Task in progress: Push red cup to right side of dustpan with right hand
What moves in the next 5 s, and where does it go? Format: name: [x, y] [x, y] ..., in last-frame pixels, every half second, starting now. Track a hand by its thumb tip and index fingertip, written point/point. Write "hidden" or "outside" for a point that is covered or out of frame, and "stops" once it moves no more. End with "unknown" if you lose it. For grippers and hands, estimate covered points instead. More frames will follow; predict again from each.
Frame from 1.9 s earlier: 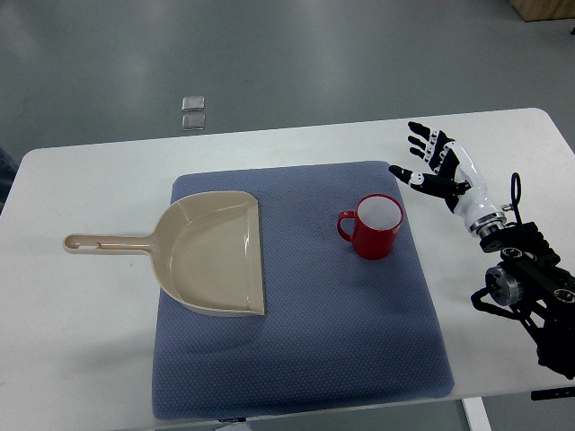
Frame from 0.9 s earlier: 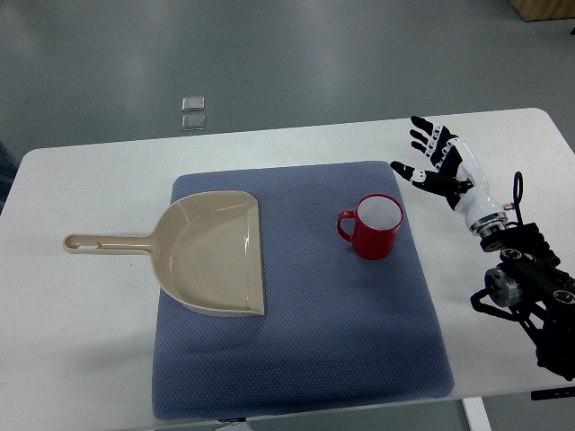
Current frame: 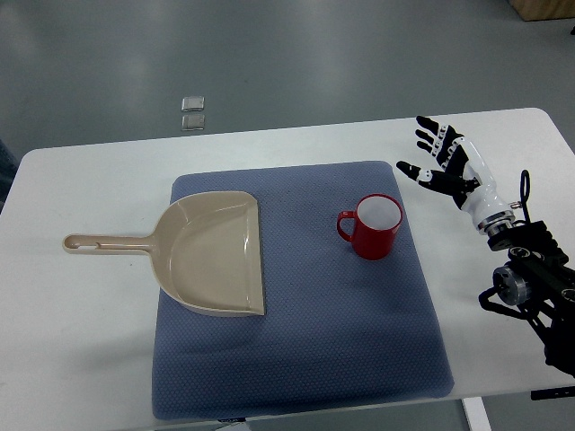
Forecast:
red cup: [373, 227] [373, 227] [373, 227] [373, 227] [373, 227] [373, 227] [373, 227] [373, 227] [372, 228] [367, 230] [362, 232]
black and white robot hand: [397, 164]/[417, 118] [398, 185]/[409, 138] [398, 204]/[397, 155] [397, 222]/[391, 171] [394, 233]/[387, 182] [390, 235]/[384, 185] [382, 239]/[378, 187] [376, 241]/[373, 189] [369, 240]/[367, 190] [359, 243]/[358, 193] [349, 245]/[349, 196]

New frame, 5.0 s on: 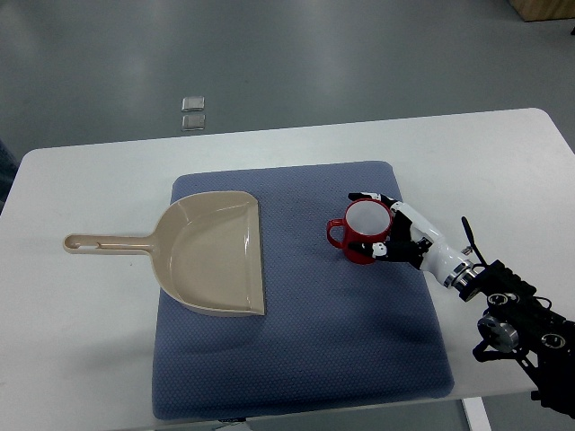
red cup: [362, 232] [351, 235] [338, 238] [324, 242] [314, 245] [311, 247] [304, 251] [297, 256] [289, 260] [284, 263] [281, 266]
black and white robot hand: [349, 245]/[349, 196] [338, 246]/[338, 197] [326, 248]/[327, 198] [311, 249]/[314, 199] [301, 255]/[304, 205] [297, 258]/[300, 208] [291, 264]/[292, 213] [284, 271]/[283, 219] [276, 278]/[273, 225] [270, 283]/[266, 229] [268, 286]/[263, 232]

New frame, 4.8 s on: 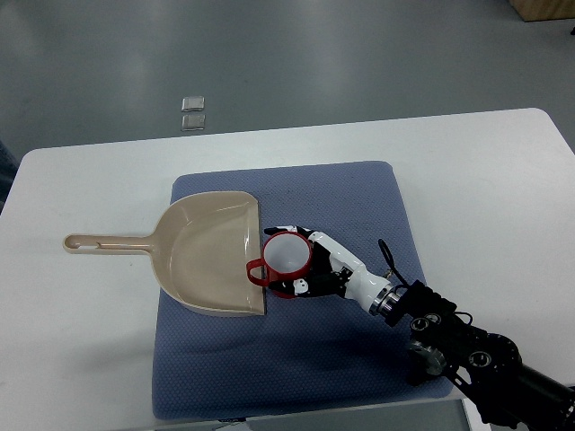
black and white robot hand: [269, 285]/[264, 231] [266, 288]/[262, 234] [266, 287]/[261, 233] [267, 285]/[261, 230] [273, 282]/[266, 227] [280, 281]/[273, 224] [293, 279]/[286, 223] [318, 270]/[312, 215] [344, 243]/[339, 190] [369, 202]/[369, 149] [395, 175]/[399, 122]

